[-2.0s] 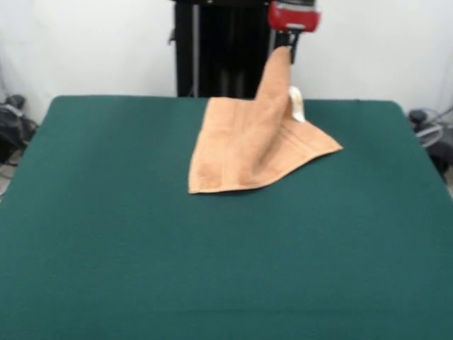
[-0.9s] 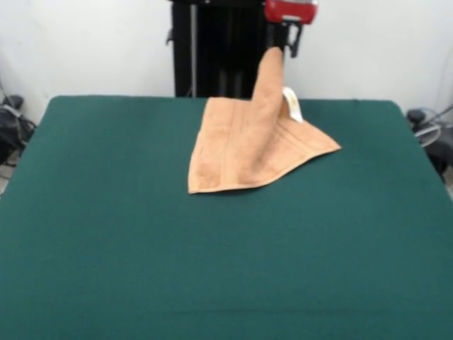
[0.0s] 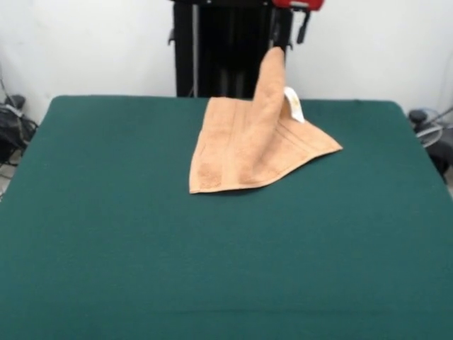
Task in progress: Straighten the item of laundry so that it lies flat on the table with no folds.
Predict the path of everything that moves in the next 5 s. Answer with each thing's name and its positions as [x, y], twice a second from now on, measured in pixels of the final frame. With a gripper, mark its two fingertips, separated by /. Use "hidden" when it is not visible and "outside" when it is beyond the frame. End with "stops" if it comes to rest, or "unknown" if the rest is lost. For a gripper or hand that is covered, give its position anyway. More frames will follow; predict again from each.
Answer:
gripper: [298, 42]/[279, 40] [297, 35]/[278, 33] [301, 32]/[282, 31] [307, 47]/[286, 46] [307, 70]/[286, 70] [307, 83]/[286, 85] [304, 90]/[285, 94] [309, 92]/[293, 101] [316, 95]/[303, 107] [303, 103]/[292, 117] [293, 121]/[283, 137]

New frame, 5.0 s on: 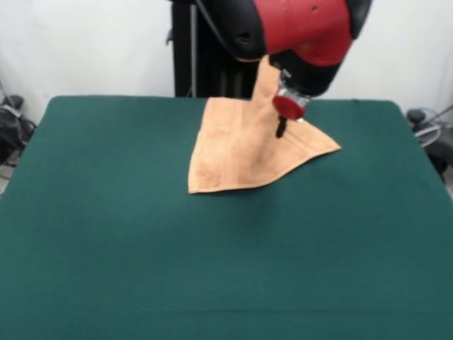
gripper: [295, 118]/[286, 134] [287, 127]/[277, 144] [276, 129]/[265, 145] [269, 130]/[258, 147] [252, 132]/[242, 150] [247, 140]/[238, 159] [249, 154]/[239, 173] [245, 163]/[234, 182] [239, 180]/[227, 199] [257, 197]/[246, 217] [268, 194]/[258, 215]

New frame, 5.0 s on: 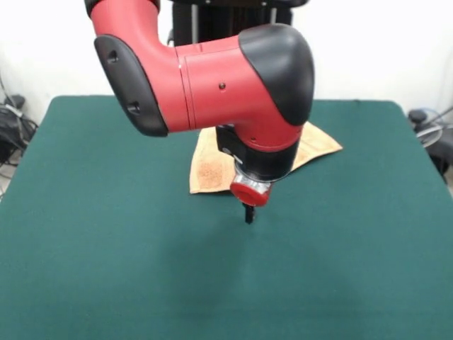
gripper: [268, 194]/[258, 214] [254, 190]/[243, 210] [236, 187]/[224, 206] [236, 186]/[224, 205] [234, 179]/[222, 199] [235, 173]/[224, 192] [223, 172]/[212, 190] [219, 172]/[208, 190] [219, 172]/[208, 191] stops

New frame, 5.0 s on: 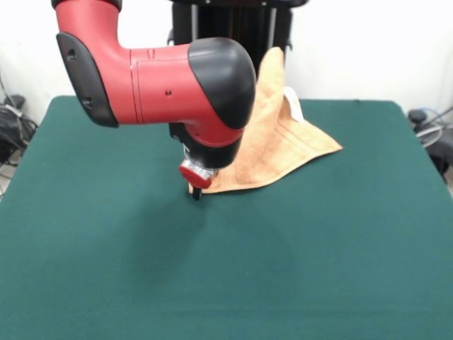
gripper: [216, 174]/[204, 192] [214, 177]/[202, 194] [214, 179]/[202, 197] [210, 186]/[208, 190] [210, 188]/[210, 188] [210, 188]/[210, 188] [218, 179]/[206, 197] [213, 188]/[213, 188] [216, 188]/[216, 188] stops

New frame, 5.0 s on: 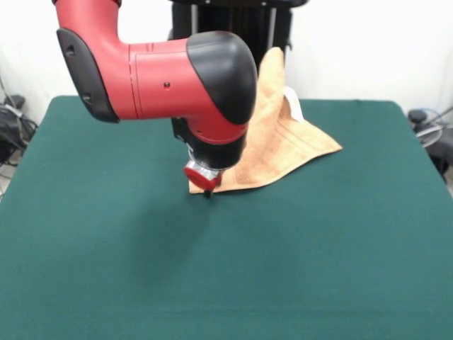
peach towel: [255, 136] [255, 136] [255, 136] [255, 136] [259, 136] [263, 137] [265, 137] [268, 138] stops
gripper: [218, 187]/[217, 188] [224, 179]/[212, 197] [227, 179]/[215, 197] [228, 179]/[216, 197] [241, 175]/[230, 193] [259, 174]/[249, 193] [266, 177]/[259, 193] [271, 185]/[271, 185] [276, 184]/[276, 184] [275, 184]/[275, 184] [271, 187]/[271, 187]

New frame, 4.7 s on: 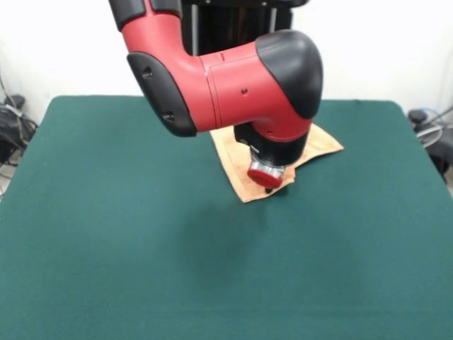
gripper: [275, 184]/[275, 184] [269, 192]/[269, 192] [259, 205]/[259, 205] [257, 203]/[257, 203] [242, 193]/[238, 202] [242, 183]/[233, 201] [239, 182]/[230, 199] [239, 181]/[230, 198] [236, 171]/[225, 188] [229, 168]/[218, 185] [233, 174]/[220, 190]

